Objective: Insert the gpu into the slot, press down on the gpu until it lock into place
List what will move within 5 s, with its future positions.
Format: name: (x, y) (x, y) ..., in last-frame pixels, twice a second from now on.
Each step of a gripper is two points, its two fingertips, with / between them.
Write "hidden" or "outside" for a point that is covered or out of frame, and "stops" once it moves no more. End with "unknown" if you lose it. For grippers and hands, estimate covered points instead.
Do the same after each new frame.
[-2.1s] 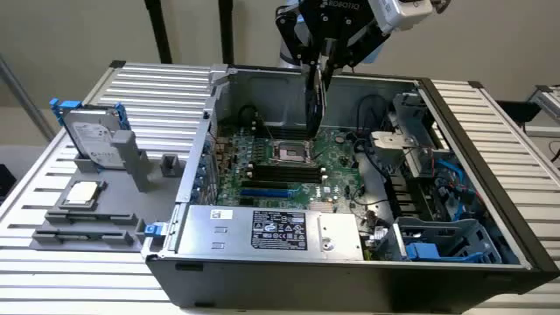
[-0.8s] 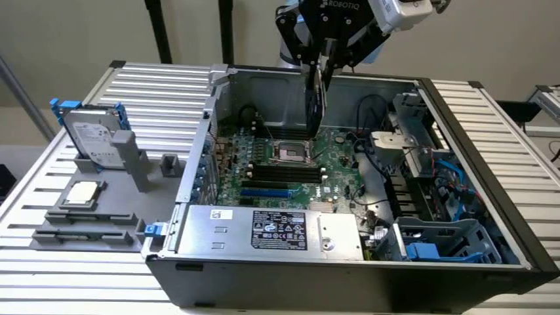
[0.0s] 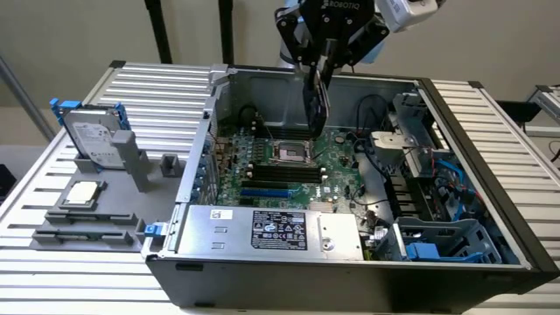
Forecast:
gripper: (319, 84)/(308, 84) (318, 84)/(307, 84) (318, 84)/(307, 85) (317, 85)/(307, 87) (318, 86)/(308, 88) (318, 87)/(309, 90) (319, 88)/(310, 91) (319, 89)/(312, 93) (320, 89)/(313, 94) stops

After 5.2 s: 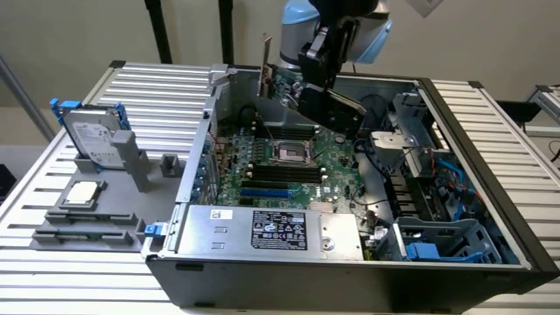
graphics card with black cooler: (312, 101) (312, 102) (312, 104) (312, 105) (312, 107) (312, 109) (310, 111) (302, 116) (294, 124) (289, 131) (286, 136)
gripper: (321, 92)/(316, 98) (321, 93)/(317, 99) (321, 94)/(318, 100) (321, 95)/(319, 101) (321, 96)/(320, 103) (320, 97)/(321, 104) (319, 99)/(320, 106) (310, 103)/(311, 111) (303, 112)/(304, 119) (299, 120)/(300, 127) (296, 126)/(297, 134)

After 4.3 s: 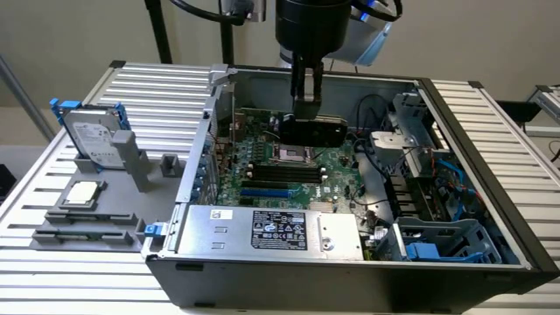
graphics card with black cooler: (290, 129) (287, 134) (284, 139) (282, 145) (278, 150) (275, 154) (273, 158) (272, 162) (271, 165) (270, 167) (268, 170)
gripper: (300, 117)/(301, 124) (298, 124)/(298, 131) (295, 129)/(295, 137) (293, 134)/(294, 142) (291, 138)/(291, 146) (287, 142)/(287, 150) (286, 146)/(286, 154) (285, 150)/(285, 158) (284, 153)/(284, 161) (282, 156)/(282, 164) (281, 159)/(281, 167)

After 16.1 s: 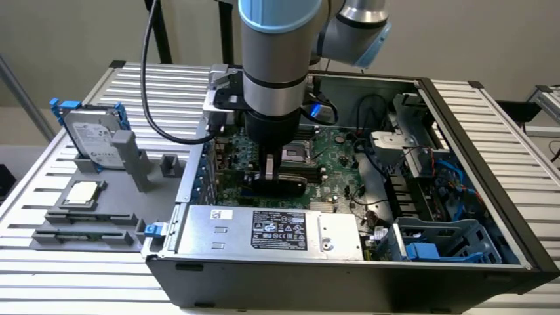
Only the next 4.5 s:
gripper: (274, 173)/(274, 180) (274, 174)/(274, 181) (274, 175)/(274, 182) (274, 174)/(274, 181) (274, 166)/(273, 177) (274, 158)/(273, 168) (274, 149)/(274, 159) (274, 140)/(273, 149) (273, 141)/(273, 141) (273, 141)/(273, 141)

